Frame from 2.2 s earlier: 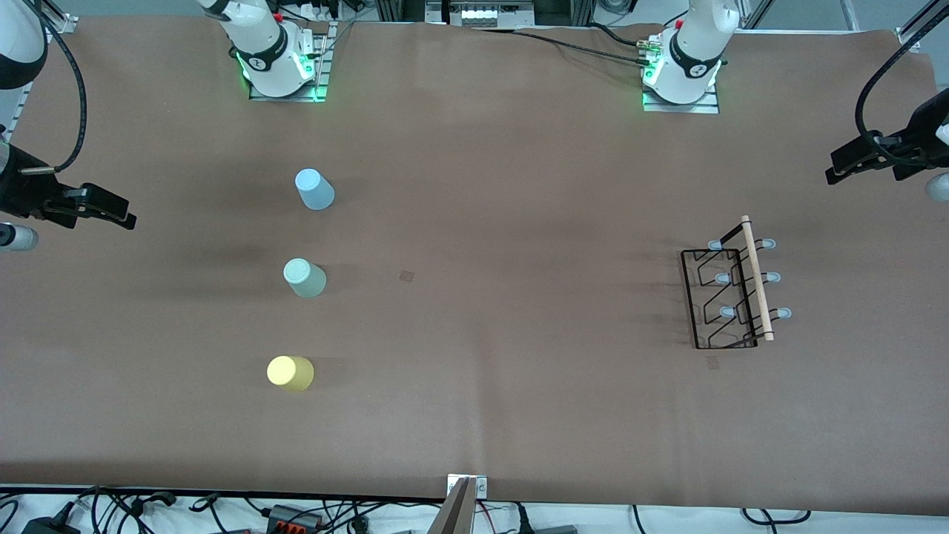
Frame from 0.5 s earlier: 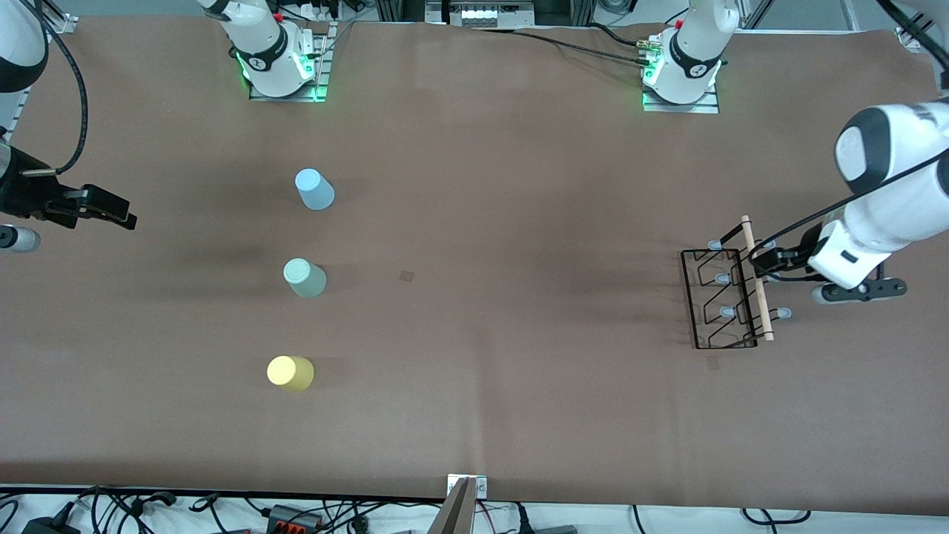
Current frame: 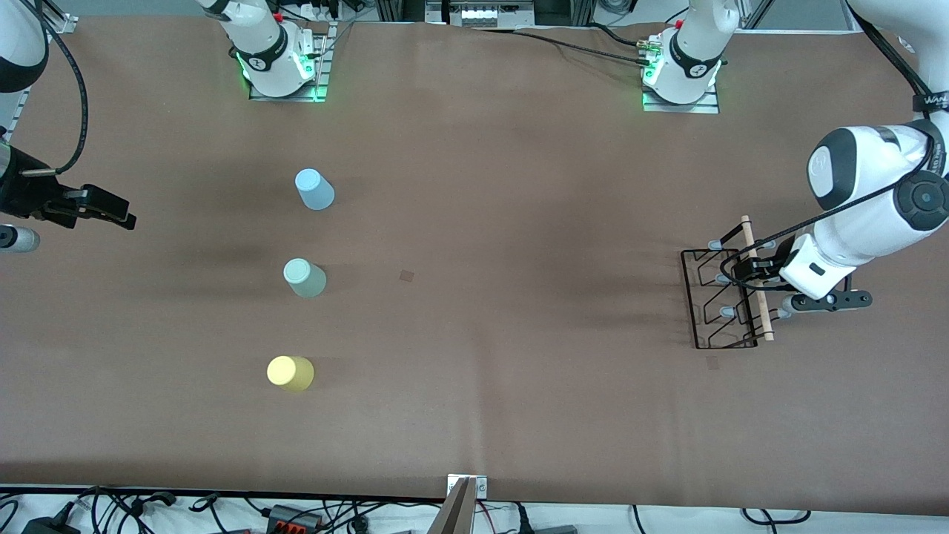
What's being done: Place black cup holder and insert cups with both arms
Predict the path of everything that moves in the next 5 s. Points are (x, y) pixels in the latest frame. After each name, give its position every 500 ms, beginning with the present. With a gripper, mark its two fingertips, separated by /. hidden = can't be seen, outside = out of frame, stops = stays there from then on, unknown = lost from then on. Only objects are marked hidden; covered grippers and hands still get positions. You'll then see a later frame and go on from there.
black wire cup holder with wooden handle: (733, 288) (733, 288) (732, 288) (718, 282) (654, 262) (528, 238) (474, 258) (459, 264) stops
robot's left gripper: (739, 280)/(780, 278) (735, 278)/(769, 275) (741, 277)/(758, 275) (739, 268)/(746, 267) (661, 248)/(670, 248) (521, 212)/(529, 212) (457, 237)/(465, 237) (442, 242)/(449, 241) (442, 249)/(450, 249) (441, 250)/(474, 249) (513, 270)/(564, 260)
robot's right gripper: (76, 223)/(131, 224) (76, 223)/(131, 224) (76, 223)/(131, 224) (76, 223)/(131, 224) (82, 224)/(136, 225) (151, 254)/(199, 254) (243, 281)/(286, 282) (264, 276)/(305, 277) (269, 274)/(309, 275) (279, 274)/(319, 274) (277, 270)/(317, 271)

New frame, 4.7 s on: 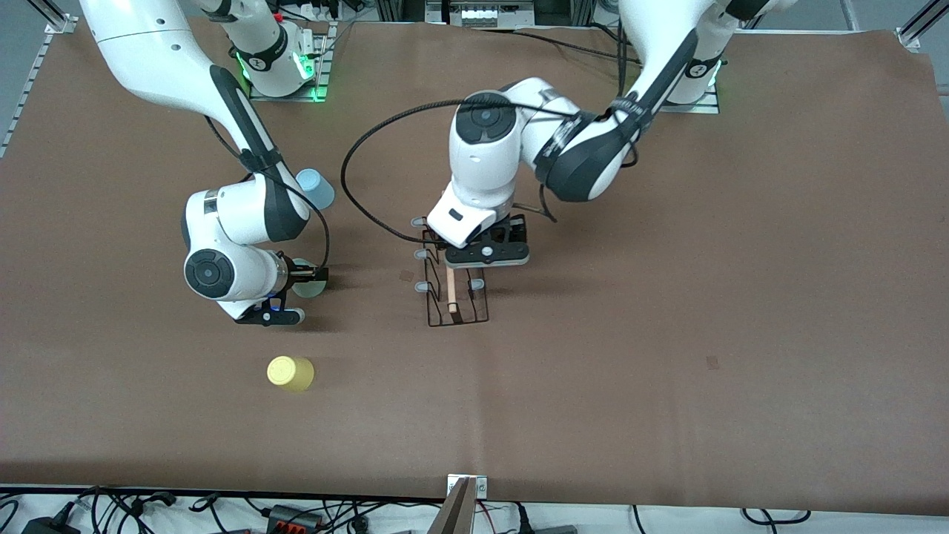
pale green cup: (305, 277) (305, 277) (302, 286) (331, 268) (389, 243) (417, 231) stops
robot's left gripper: (458, 254)/(505, 251) (576, 273)/(630, 260) (719, 243)/(787, 231) (787, 214)/(857, 209) (793, 187)/(858, 184) (799, 179)/(862, 176) (799, 181)/(861, 179) (795, 192)/(856, 189) stops
robot's right gripper: (279, 273)/(318, 274) (278, 269)/(317, 270) (281, 275)/(309, 275) (308, 254)/(338, 253) (368, 226)/(399, 226) (395, 215)/(425, 214) (405, 207)/(435, 207) (399, 210)/(434, 212) (354, 233)/(398, 243) (264, 325)/(306, 339) (243, 357)/(285, 364)

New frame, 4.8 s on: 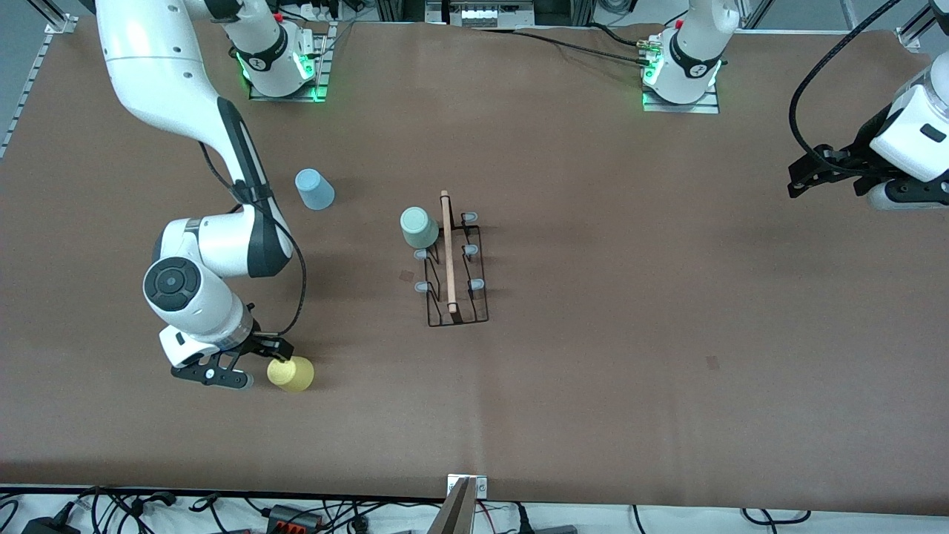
yellow cup: (291, 372) (296, 379) (298, 381) (298, 381) (300, 379) (311, 368) (321, 357) (370, 311) (409, 292) (420, 294) (428, 295)
robot's right gripper: (239, 349)/(281, 357) (249, 367)/(291, 374) (248, 380)/(291, 386) (266, 387)/(307, 391) (268, 377)/(309, 380) (273, 379)/(306, 381) (288, 369)/(320, 367) (354, 301)/(388, 295) (394, 283)/(426, 279) (402, 292)/(434, 289) (411, 287)/(443, 284)

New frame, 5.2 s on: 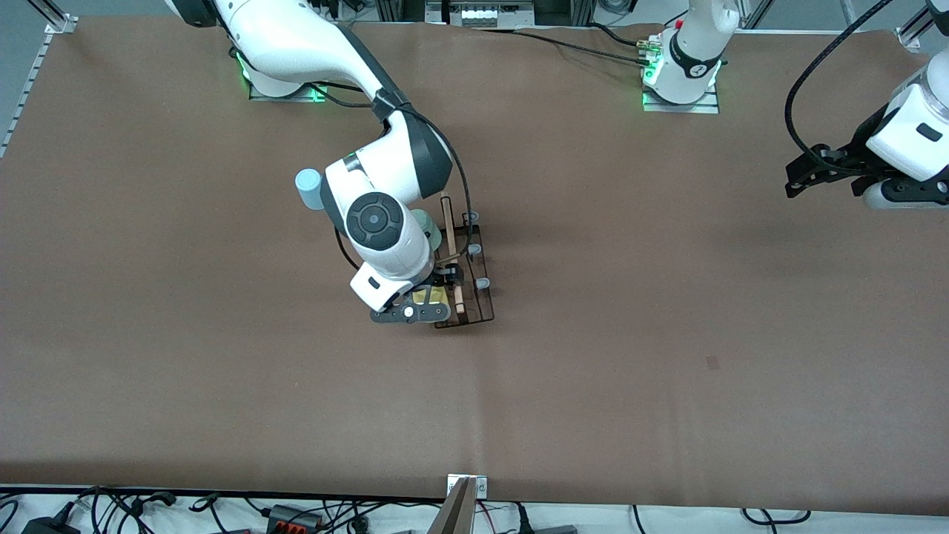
robot's right gripper: (404, 288)/(447, 286) (371, 293)/(420, 294) (340, 282)/(391, 285) (327, 288)/(378, 290) (293, 298)/(345, 300) (284, 299)/(337, 301) (235, 303)/(288, 310) (146, 298)/(199, 309) (47, 265)/(103, 271) (50, 248)/(108, 252) (63, 207)/(119, 210)

